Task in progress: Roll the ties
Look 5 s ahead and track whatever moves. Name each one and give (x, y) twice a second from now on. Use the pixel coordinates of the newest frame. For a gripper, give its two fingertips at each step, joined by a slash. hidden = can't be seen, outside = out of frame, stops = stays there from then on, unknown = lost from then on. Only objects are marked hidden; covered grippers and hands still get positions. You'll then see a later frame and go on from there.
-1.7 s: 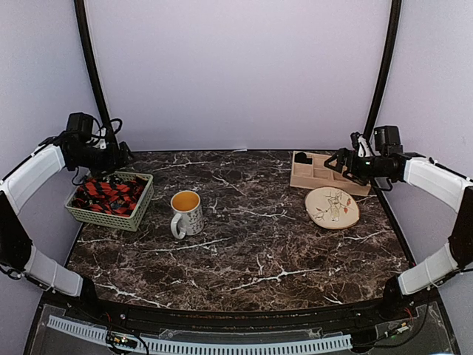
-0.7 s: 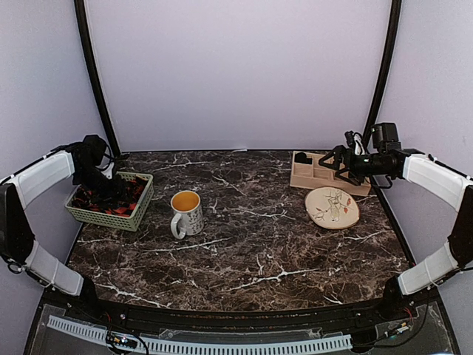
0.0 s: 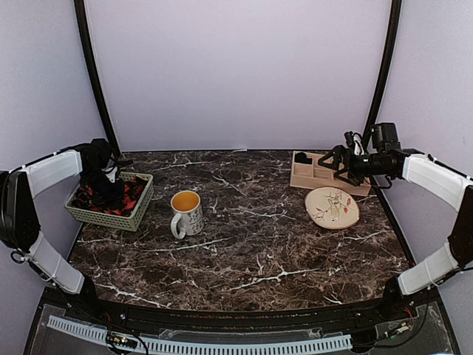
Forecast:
red and black striped tie: (111, 195) (122, 162) (148, 129) (211, 135) (243, 154) (256, 149) (293, 140) (344, 144) (362, 144) (340, 115) (344, 124)
robot's left gripper: (121, 207)/(121, 207) (111, 127)/(112, 127) (159, 64)/(159, 64) (251, 67)/(251, 66) (294, 100)/(294, 100) (287, 104)/(291, 99) (222, 127)/(241, 122) (241, 165)/(260, 177) (264, 186)/(279, 202) (277, 198)/(291, 216) (294, 185)/(307, 197)
robot's right gripper: (319, 162)/(334, 175) (317, 156)/(332, 169) (307, 148)/(321, 161) (286, 137)/(298, 147) (275, 120)/(286, 128) (284, 117)/(285, 118) (350, 64)/(351, 65) (367, 38)/(367, 39) (374, 34)/(375, 35) (341, 21)/(341, 22) (348, 16)/(348, 17)

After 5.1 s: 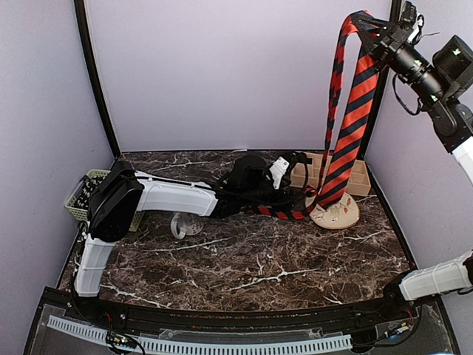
red and black striped tie: (346, 126) (353, 126) (359, 132) (366, 145) (367, 179) (314, 206) (301, 212) (292, 201) (272, 195) (247, 219) (254, 225)
robot's left gripper: (291, 183)/(305, 196) (301, 179)/(317, 197) (312, 190)/(325, 210) (313, 186)/(313, 186) (294, 142)/(295, 143) (267, 130)/(268, 131) (241, 106)/(242, 106) (222, 100)/(223, 100) (164, 72)/(165, 72) (187, 97)/(188, 97) (179, 153)/(179, 153)
robot's right gripper: (351, 16)/(351, 17) (363, 14)/(363, 15) (370, 14)/(370, 15) (398, 52)/(398, 53) (389, 133)/(389, 134) (344, 192)/(344, 193) (299, 217)/(300, 219) (248, 207)/(256, 215) (310, 174)/(323, 185) (316, 211)/(331, 216) (298, 222)/(312, 223)

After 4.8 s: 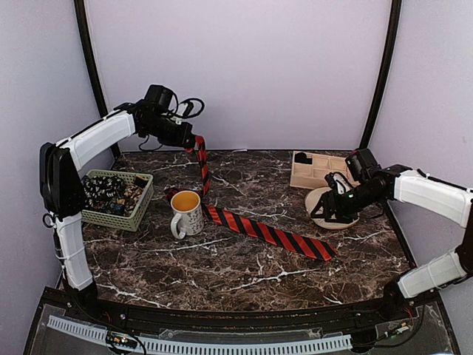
red and black striped tie: (255, 226) (253, 225) (251, 224) (251, 224) (251, 224) (250, 222) (247, 221) (243, 220) (242, 224) (245, 230) (247, 236)
robot's left gripper: (193, 142)/(194, 142) (173, 163)/(176, 162) (187, 170)/(202, 173) (236, 175)/(245, 182) (240, 178)/(248, 186) (231, 177)/(246, 183) (236, 181)/(257, 166) (254, 223)/(275, 198) (276, 232)/(285, 219) (273, 217)/(276, 214) (242, 187)/(261, 189)
robot's right gripper: (311, 216)/(325, 219) (283, 232)/(296, 228) (297, 240)/(311, 237) (317, 240)/(332, 238) (319, 248)/(325, 246) (314, 184)/(315, 184) (299, 209)/(300, 208) (281, 224)/(281, 224) (260, 240)/(261, 239) (272, 256)/(272, 255) (286, 257)/(287, 255)

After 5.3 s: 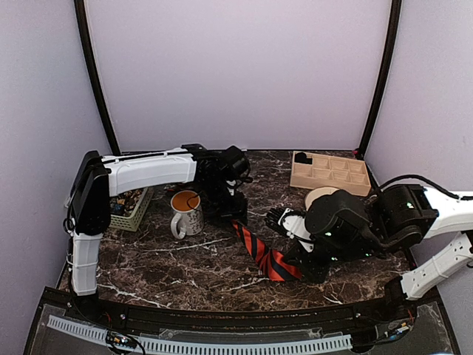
red and black striped tie: (248, 237) (248, 239) (248, 239) (254, 236) (258, 220) (257, 218) (250, 217) (247, 214) (255, 215) (266, 221) (284, 247)
robot's left gripper: (226, 227)/(247, 224) (218, 235)/(240, 228) (224, 230)/(244, 220) (236, 217)/(237, 216) (241, 177)/(242, 177) (233, 187)/(236, 184) (218, 184)/(233, 172) (196, 157)/(219, 148) (230, 160)/(242, 160) (244, 203)/(250, 207) (258, 256)/(263, 259)
robot's right gripper: (285, 259)/(285, 257) (282, 261)/(283, 260) (282, 263)/(282, 261) (289, 268)/(289, 266) (294, 284)/(295, 283) (302, 275)/(305, 271) (293, 286)/(307, 269) (259, 255)/(268, 252) (288, 269)/(296, 268) (300, 249)/(308, 251) (308, 248)/(316, 251)

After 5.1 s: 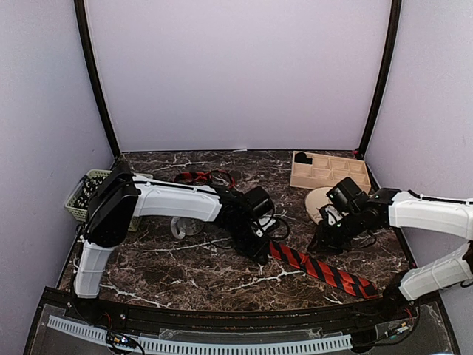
red and black striped tie: (287, 251) (281, 250) (281, 250) (281, 246) (279, 257) stops
robot's left gripper: (258, 258)/(265, 261) (244, 216)/(251, 218) (230, 223)/(236, 227) (240, 241)/(246, 245) (247, 247)/(260, 253) (177, 162)/(195, 154) (164, 190)/(179, 181) (162, 204)/(176, 193) (169, 186)/(169, 186) (156, 160)/(167, 151) (162, 187)/(172, 179)
robot's right gripper: (309, 249)/(317, 251) (315, 265)/(322, 267) (322, 272)/(327, 274) (335, 243)/(339, 245) (344, 226)/(357, 234) (329, 212)/(342, 221) (327, 210)/(339, 219) (325, 208)/(337, 217) (325, 206)/(337, 215) stops

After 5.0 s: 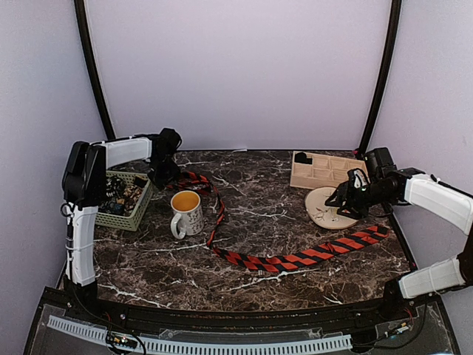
red and black striped tie: (279, 257) (279, 257) (279, 256) (252, 237) (266, 233) (282, 230) (297, 226) (307, 226) (309, 233) (311, 238) (313, 239)
robot's left gripper: (162, 188)/(172, 180) (168, 188)/(171, 185) (163, 136)/(164, 136) (182, 35)/(182, 34) (282, 88)/(283, 88) (300, 101)/(301, 100) (302, 108)/(304, 107) (233, 179)/(245, 186) (277, 212)/(285, 231) (302, 223)/(305, 243) (307, 239)/(307, 245)
robot's right gripper: (326, 203)/(337, 211) (326, 204)/(338, 212) (327, 201)/(337, 209) (329, 185)/(338, 194) (331, 146)/(339, 159) (309, 139)/(315, 147) (289, 131)/(289, 131) (322, 113)/(323, 114) (334, 125)/(335, 125) (342, 126)/(343, 127) (351, 123)/(352, 124)

